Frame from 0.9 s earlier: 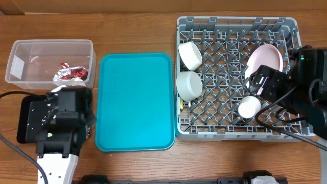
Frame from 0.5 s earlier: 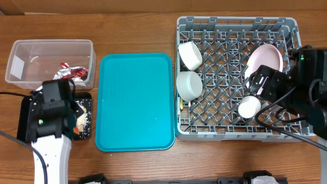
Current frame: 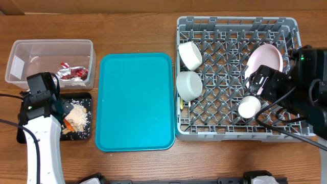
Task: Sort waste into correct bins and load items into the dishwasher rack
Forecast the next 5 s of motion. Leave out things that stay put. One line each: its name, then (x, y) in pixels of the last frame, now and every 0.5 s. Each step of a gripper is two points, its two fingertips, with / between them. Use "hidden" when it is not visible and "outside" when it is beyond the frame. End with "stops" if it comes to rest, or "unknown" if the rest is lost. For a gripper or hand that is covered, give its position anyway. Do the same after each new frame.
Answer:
orange carrot: (63, 119) (55, 119) (57, 118) (58, 118) (54, 119) hidden hidden hidden hidden hidden hidden
robot's left gripper: (53, 116)/(58, 112) (46, 118)/(49, 114) (49, 116)/(55, 110) (51, 121)/(60, 110) (65, 79)/(87, 75) (74, 107)/(109, 109) (72, 106)/(107, 107) stops
robot's right gripper: (251, 78)/(282, 92) (251, 78)/(282, 92) (251, 79)/(282, 93) (251, 79)/(282, 93) (252, 74)/(284, 88) (261, 97)/(294, 108) (260, 98)/(292, 109) (263, 74)/(303, 71) (229, 104)/(258, 97) (223, 109)/(250, 102) (222, 108)/(249, 101)

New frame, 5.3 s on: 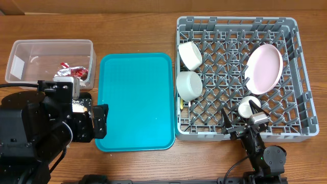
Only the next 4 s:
robot's left gripper: (71, 106)/(107, 107) (65, 103)/(102, 104) (73, 91)/(109, 96) (92, 103)/(122, 109) (100, 104)/(127, 111) (102, 107)/(128, 113) stops

